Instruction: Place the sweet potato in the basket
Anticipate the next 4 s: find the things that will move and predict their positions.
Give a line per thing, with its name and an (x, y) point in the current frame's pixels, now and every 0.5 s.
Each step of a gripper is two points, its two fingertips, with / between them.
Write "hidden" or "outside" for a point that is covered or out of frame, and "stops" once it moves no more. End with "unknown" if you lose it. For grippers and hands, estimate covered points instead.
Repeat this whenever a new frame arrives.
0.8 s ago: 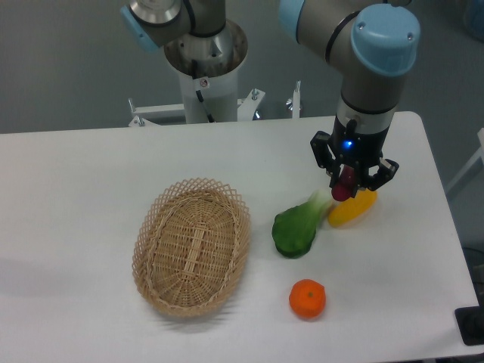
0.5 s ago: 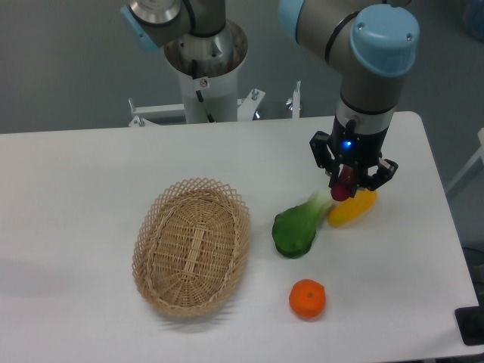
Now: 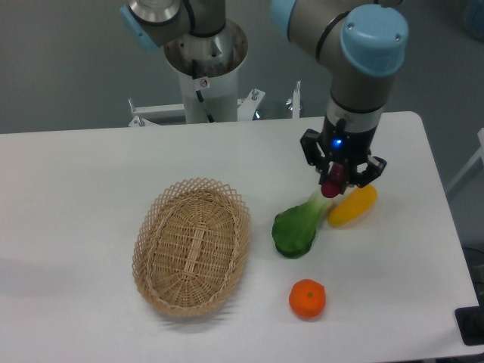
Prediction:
purple sweet potato: (334, 180) (273, 208) (217, 237) (189, 256) (189, 250) (185, 257) stops
gripper: (341, 187)/(329, 182) (285, 210)/(274, 206) (217, 245)/(206, 243) (196, 265)/(186, 263) (195, 264)/(185, 259) (210, 271)/(173, 255) (269, 272)/(224, 263) (355, 228)/(307, 213) (395, 190)/(350, 168)

